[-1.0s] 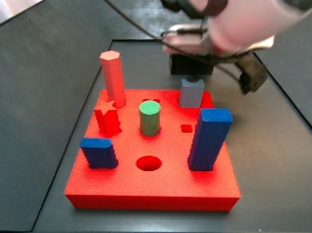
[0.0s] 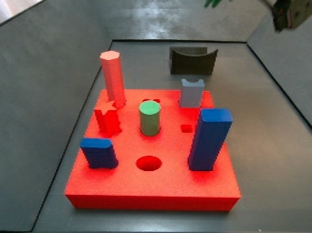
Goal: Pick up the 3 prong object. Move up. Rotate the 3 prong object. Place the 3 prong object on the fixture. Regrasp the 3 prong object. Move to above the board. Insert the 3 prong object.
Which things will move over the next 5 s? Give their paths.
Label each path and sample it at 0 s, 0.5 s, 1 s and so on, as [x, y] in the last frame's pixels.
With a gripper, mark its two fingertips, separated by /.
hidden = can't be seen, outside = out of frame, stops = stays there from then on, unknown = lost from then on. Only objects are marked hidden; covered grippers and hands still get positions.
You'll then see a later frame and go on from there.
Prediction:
green three-prong object: [214, 1] hidden hidden hidden [163, 2] [161, 5] [161, 12] [161, 18] [160, 26] [159, 38] [157, 50]
gripper: [227, 1]/[210, 0] outside outside outside outside outside outside outside [174, 15]/[149, 7] [169, 36]/[148, 28] [163, 52]/[146, 42]

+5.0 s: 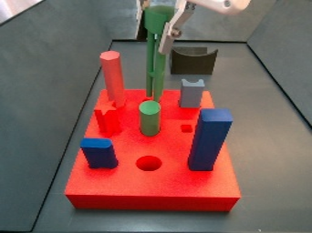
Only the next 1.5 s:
green three-prong object: [157, 50] [154, 52] [156, 56] [154, 60]
gripper: [163, 52]/[146, 42] [158, 55]/[143, 45] [160, 57]/[146, 47] [157, 62]/[143, 53]

